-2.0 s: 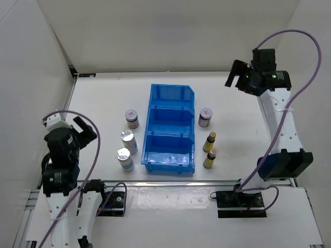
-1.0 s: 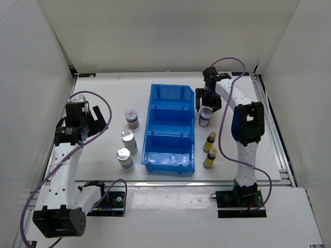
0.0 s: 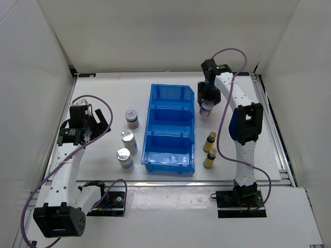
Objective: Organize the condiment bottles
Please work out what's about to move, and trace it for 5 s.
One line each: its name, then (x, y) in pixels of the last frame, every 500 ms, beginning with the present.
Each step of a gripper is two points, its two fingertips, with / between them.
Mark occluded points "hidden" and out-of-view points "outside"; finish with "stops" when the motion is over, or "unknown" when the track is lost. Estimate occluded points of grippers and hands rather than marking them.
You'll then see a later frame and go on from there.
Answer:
white-lidded spice jar: (206, 107) (186, 96) (184, 102) (182, 103) stops
white-lidded spice jar: (132, 119) (132, 119) (132, 119) (132, 119) (132, 119) (132, 119) (132, 118) (129, 114) hidden (163, 100) (163, 101)
robot's left gripper: (91, 136)/(108, 128) (96, 136)/(113, 129) (98, 130)/(115, 126) (98, 122)/(116, 119) (117, 107)/(133, 105) (123, 113)/(139, 112) (126, 118)/(140, 117) (123, 110)/(135, 109) (138, 71)/(151, 70) (156, 97)/(167, 98) (157, 100)/(171, 101)
robot's right gripper: (201, 106)/(212, 106) (180, 91)/(191, 92) (177, 104)/(187, 104) (180, 89)/(196, 91) (209, 62)/(228, 67) (214, 87)/(233, 92) (213, 87)/(231, 92) (212, 90)/(231, 95) (210, 92)/(228, 97) (209, 92)/(227, 98) (211, 96)/(229, 101)

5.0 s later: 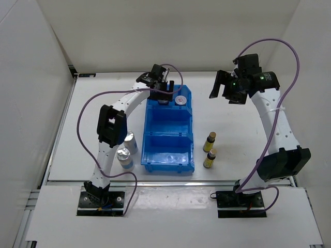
small yellow-label bottle: (209, 142) (209, 142) (209, 142) (207, 143) (200, 110) (184, 115) (180, 122) stops
robot's left gripper: (157, 100)/(171, 101) (143, 78)/(160, 77) (121, 87)/(140, 86) (117, 97)/(135, 96) (114, 101)/(133, 100) (112, 105)/(131, 104) (110, 107)/(129, 106) (110, 107)/(129, 106) (111, 109)/(129, 108) stops
robot's right gripper: (211, 97)/(229, 101) (215, 117)/(233, 120) (208, 135)/(219, 136) (206, 141)/(212, 142) (204, 113)/(210, 113) (179, 116)/(184, 115) (179, 120)/(185, 118) (175, 106)/(190, 103) (195, 137)/(211, 137) (202, 150)/(217, 152) (207, 156)/(216, 157)

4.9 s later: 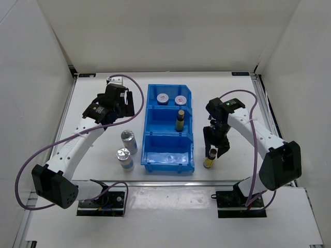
small yellow-label bottle: (209, 158) (209, 156) (204, 120) (190, 120) (174, 121) (169, 122) (166, 121) stops
silver-capped shaker: (129, 142) (129, 142) (129, 142) (129, 142) (129, 142) (129, 142) (129, 142) (129, 142) (130, 142) (129, 137) (127, 125)
robot's left gripper: (111, 111)/(129, 110) (111, 112)/(129, 111) (109, 112)/(128, 110) (109, 112)/(127, 110) (108, 112)/(127, 110) (107, 111)/(126, 110) (107, 112)/(126, 111) (110, 114)/(129, 114) (115, 127)/(133, 130) (118, 139)/(136, 142) (122, 138)/(134, 140)
robot's right gripper: (206, 156)/(217, 157) (209, 153)/(216, 154) (206, 119)/(212, 120) (190, 100)/(196, 100) (166, 122)/(171, 120) (169, 122)/(173, 119) (166, 119)/(170, 117) (162, 119)/(172, 114) (160, 102)/(178, 95) (159, 105)/(176, 99) (157, 106)/(175, 100)

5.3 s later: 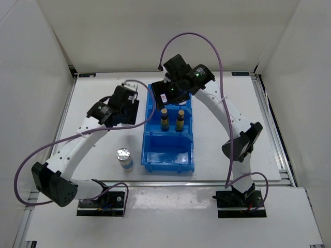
silver-capped shaker: (126, 117) (147, 126) (155, 141) (164, 145) (174, 148) (182, 150) stops
silver-capped shaker: (125, 160) (125, 160) (125, 160) (125, 160) (125, 160) (125, 160) (125, 160) (125, 160) (125, 156) (126, 153) (155, 134)
robot's left gripper: (119, 115)/(132, 118) (139, 121)/(150, 128) (148, 133)/(159, 139) (162, 139)/(172, 146) (178, 140)/(187, 149) (181, 135)/(193, 149) (137, 118)/(156, 123) (115, 153)/(134, 149) (116, 157)/(129, 153) (128, 123)/(142, 121) (146, 124)/(160, 127)
robot's right gripper: (158, 109)/(175, 103) (165, 111)/(184, 106) (182, 102)/(203, 100) (200, 96)/(223, 95) (206, 98)/(228, 97) (209, 99)/(231, 98) (206, 100)/(228, 100) (203, 103)/(225, 102) (202, 105)/(224, 104) (206, 105)/(227, 106) (210, 105)/(231, 107)

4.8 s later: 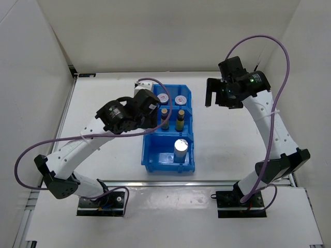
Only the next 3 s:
silver-capped shaker: hidden (156, 137) (157, 145) (160, 143) (162, 140) stops
robot's left gripper: (139, 119)/(154, 121) (147, 132)/(161, 135) (153, 144)/(166, 148) (153, 141)/(168, 147) (152, 115)/(170, 120) (104, 113)/(124, 110) (90, 135)/(108, 128)
robot's right gripper: (208, 105)/(229, 107) (211, 106)/(231, 109) (214, 106)/(234, 111) (214, 107)/(234, 112) (215, 107)/(235, 112) (229, 103)/(251, 109) (237, 107)/(260, 113)

